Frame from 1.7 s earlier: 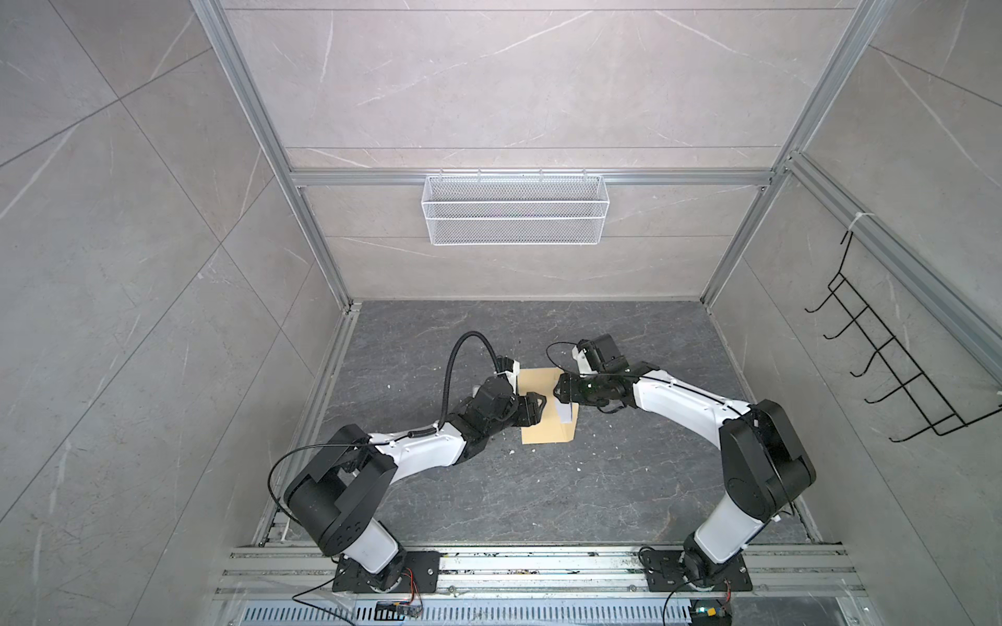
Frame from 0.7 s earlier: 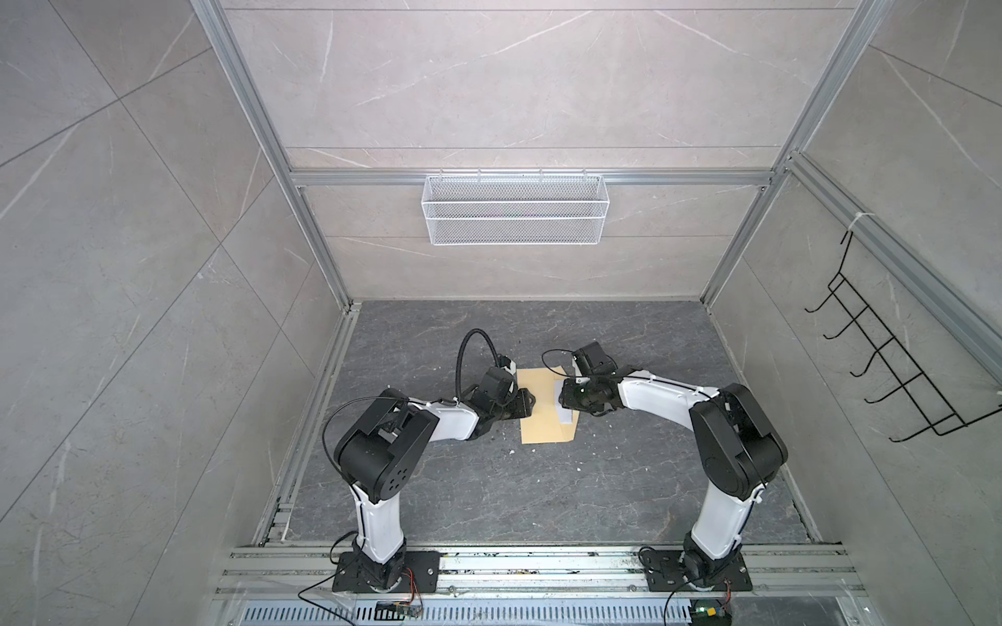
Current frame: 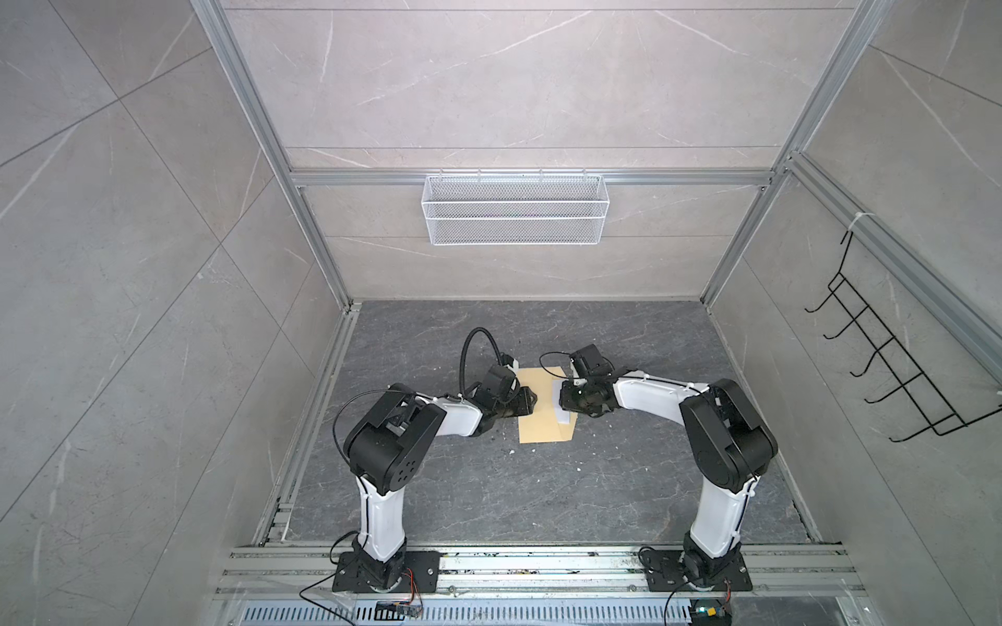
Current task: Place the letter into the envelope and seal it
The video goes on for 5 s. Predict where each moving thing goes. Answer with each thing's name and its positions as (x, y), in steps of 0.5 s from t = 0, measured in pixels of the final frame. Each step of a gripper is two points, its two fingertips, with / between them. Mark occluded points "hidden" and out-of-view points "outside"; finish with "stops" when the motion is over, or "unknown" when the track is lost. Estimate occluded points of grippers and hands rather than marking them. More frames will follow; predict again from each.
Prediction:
robot's left gripper: (524, 401)/(537, 399) (525, 400)/(538, 398) (527, 399)/(540, 397) (523, 393)/(540, 392) (515, 392)/(532, 390) (516, 390)/(532, 388) (520, 384)/(534, 382) (520, 383)/(534, 381) (521, 361)/(542, 363) (566, 373)/(591, 383) (561, 388)/(586, 396)
robot's right gripper: (560, 402)/(571, 404) (556, 400)/(564, 401) (550, 399)/(557, 401) (554, 394)/(566, 395) (551, 389)/(563, 390) (549, 392)/(561, 394) (544, 389)/(554, 391) (543, 388)/(553, 391) (566, 351)/(589, 351) (613, 367)/(648, 371) (626, 373)/(663, 382)

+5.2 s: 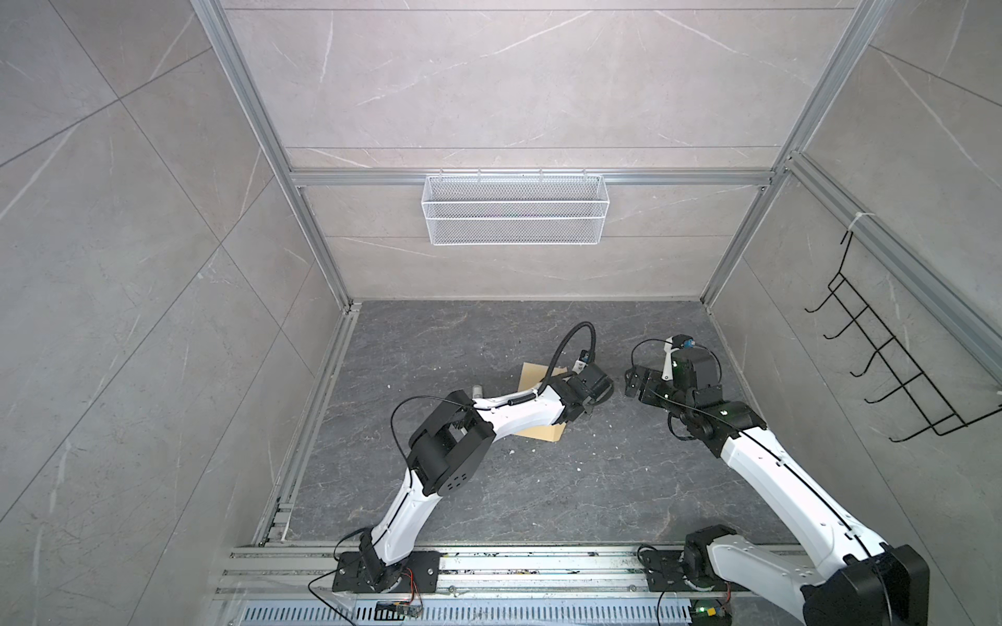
tan paper envelope: (542, 402) (542, 402) (543, 394) hidden (550, 383) (543, 390) (541, 396) stops
robot's left gripper: (561, 391)/(584, 399) (564, 393)/(578, 398) (570, 391)/(571, 391) (588, 370)/(588, 371) (562, 388)/(562, 389) (554, 411)/(554, 413) (553, 415)/(553, 417) (547, 388)/(554, 421) (503, 368)/(534, 399) (462, 380)/(501, 395) (452, 386)/(491, 395)
robot's right gripper: (627, 374)/(666, 384) (625, 375)/(664, 385) (624, 374)/(662, 383) (627, 373)/(664, 383) (630, 371)/(668, 380) (630, 373)/(669, 382) (630, 373)/(669, 382) (620, 377)/(656, 384) (587, 385)/(614, 396) (575, 388)/(599, 401) (567, 394)/(591, 407)

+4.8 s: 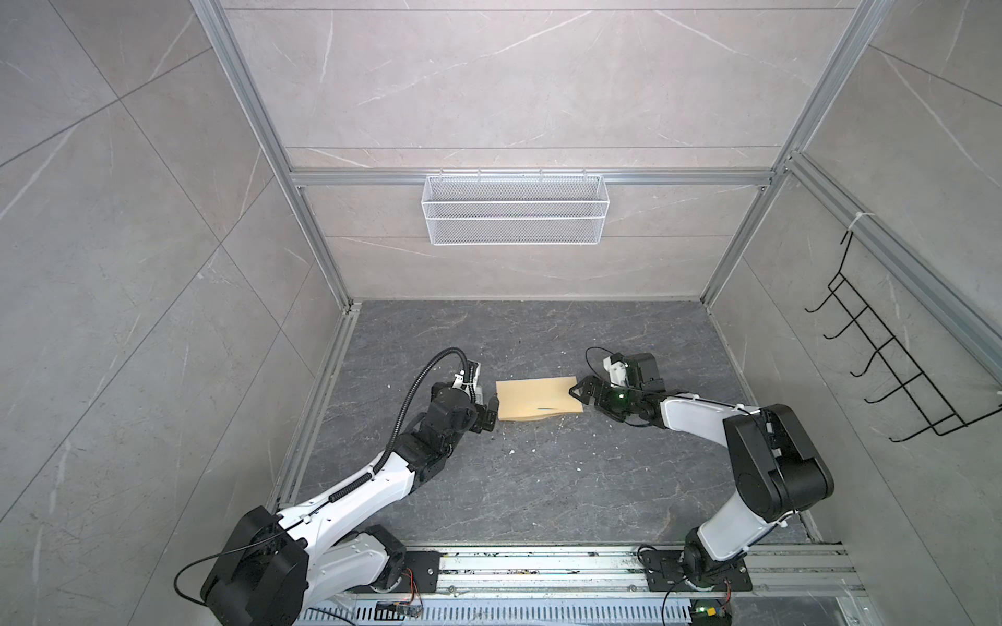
white glue stick: (478, 404) (478, 404) (478, 404) (478, 404) (478, 404) (478, 404) (478, 404) (480, 395) (493, 392) (506, 403) (512, 410)
robot's left gripper: (454, 384)/(494, 395) (452, 386)/(492, 395) (452, 387)/(492, 396) (444, 395)/(483, 399) (456, 398)/(491, 395) (461, 407)/(486, 404) (469, 407)/(483, 406) (472, 404)/(482, 403) (487, 384)/(495, 389) (508, 403)/(514, 412) (513, 407)/(519, 417)
robot's right gripper: (570, 392)/(594, 405) (563, 397)/(587, 410) (556, 400)/(580, 411) (558, 399)/(583, 411) (574, 385)/(605, 391) (576, 388)/(607, 394) (576, 389)/(607, 394) (576, 388)/(607, 392) (569, 375)/(596, 375) (532, 385)/(551, 379) (521, 402)/(534, 398)

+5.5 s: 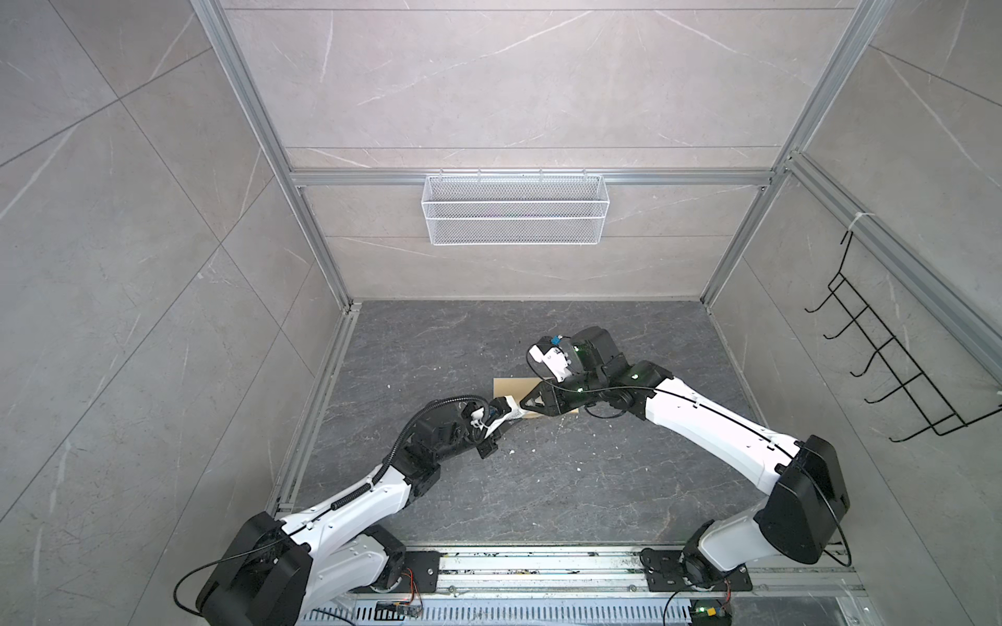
white glue stick: (514, 412) (518, 416) (521, 419) (523, 419) (526, 423) (521, 441) (519, 434) (518, 431) (517, 430) (517, 430) (515, 423)
robot's left gripper: (515, 409)/(520, 419) (521, 415)/(525, 425) (526, 414)/(530, 424) (528, 414)/(533, 424) (533, 418)/(537, 429) (522, 438)/(525, 448) (517, 432)/(522, 443) (517, 430)/(521, 440) stops
robot's right gripper: (522, 405)/(528, 403) (528, 411)/(533, 407) (534, 411)/(539, 406) (538, 411)/(543, 405) (543, 414)/(547, 408) (552, 401)/(557, 395) (583, 364)/(590, 361) (600, 371)/(608, 370) (606, 379)/(614, 377) (604, 386)/(617, 384) (602, 388)/(625, 386)

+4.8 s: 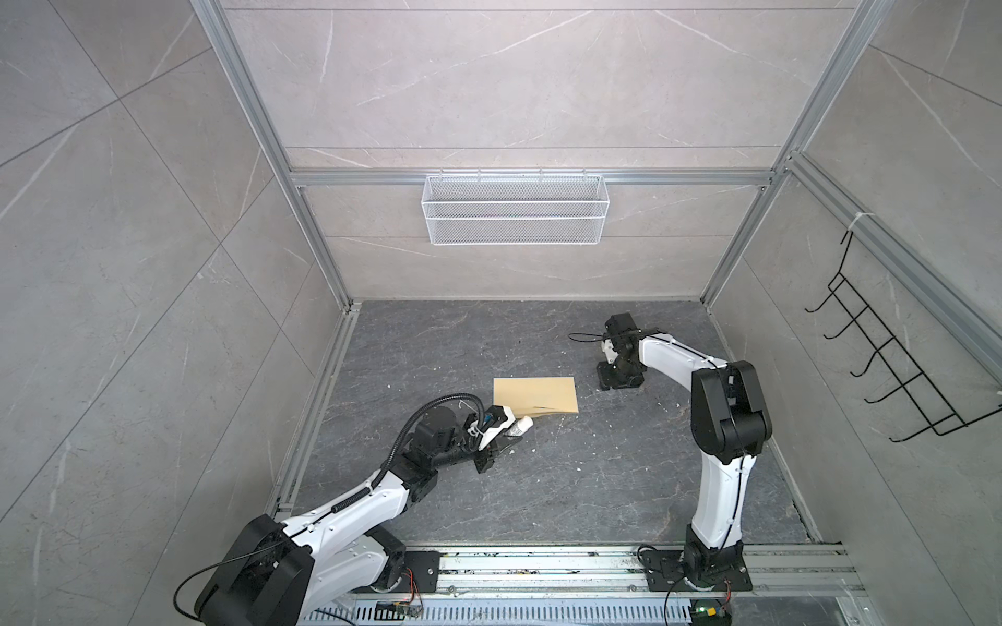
white glue stick: (517, 429) (512, 413) (515, 402) (518, 404) (521, 411) (523, 418) (524, 423) (524, 423) (524, 424) (524, 424) (517, 403)
robot's left gripper: (515, 428)/(520, 438) (512, 411)/(518, 420) (515, 400)/(522, 408) (516, 396)/(523, 404) (516, 396)/(523, 403) (510, 399)/(527, 429) (520, 414)/(527, 444) (525, 418)/(528, 438) (528, 416)/(530, 432) (530, 418)/(531, 428) (522, 401)/(526, 408)
robot's right gripper: (601, 387)/(620, 385) (589, 353)/(615, 352) (530, 391)/(553, 379) (509, 396)/(528, 387) (509, 386)/(516, 383) (515, 394)/(521, 386) (515, 417)/(517, 407) (515, 418)/(517, 408) (515, 418)/(517, 408) (513, 415)/(515, 405) (521, 407)/(536, 376)

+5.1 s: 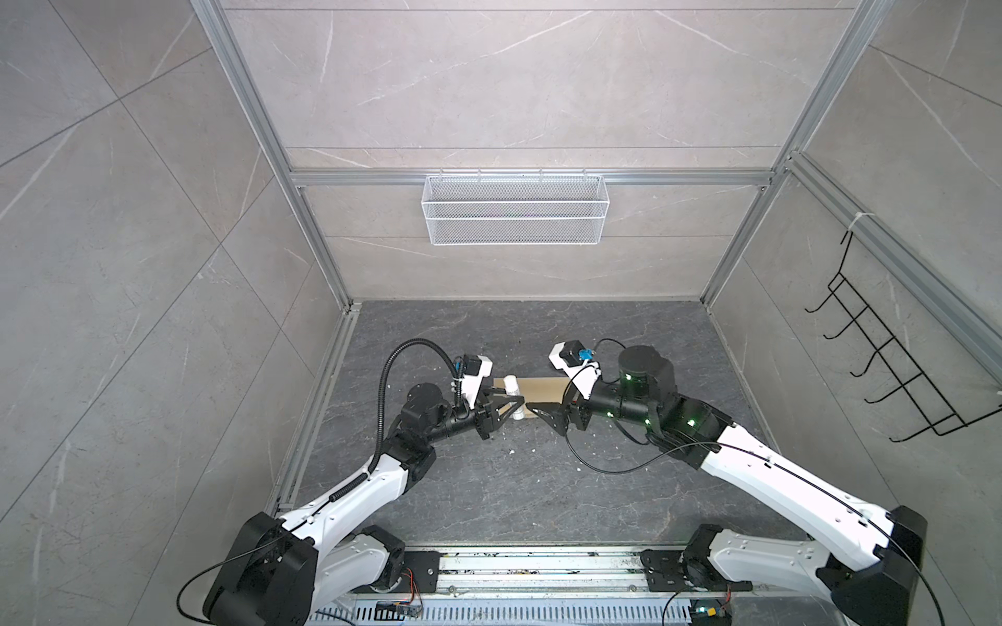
white glue stick: (515, 398) (496, 379) (494, 377) (495, 375) (496, 374) (504, 374) (506, 374) (504, 372) (504, 372) (511, 373) (517, 374)
robot's left gripper: (517, 393)/(522, 399) (494, 375)/(500, 373) (497, 375)/(503, 371) (498, 376)/(504, 372) (499, 376)/(505, 372) (508, 373)/(514, 373) (509, 372)/(515, 372) (507, 371)/(513, 370) (507, 371)/(513, 370) (512, 370)/(519, 371) (521, 373)/(527, 377)
robot's right gripper: (527, 404)/(548, 366) (528, 390)/(556, 362) (501, 407)/(522, 381) (504, 396)/(518, 381) (503, 390)/(511, 382) (512, 389)/(517, 381) (514, 395)/(530, 375) (512, 394)/(530, 376) (511, 391)/(522, 380) (517, 390)/(523, 382) (524, 395)/(525, 389)

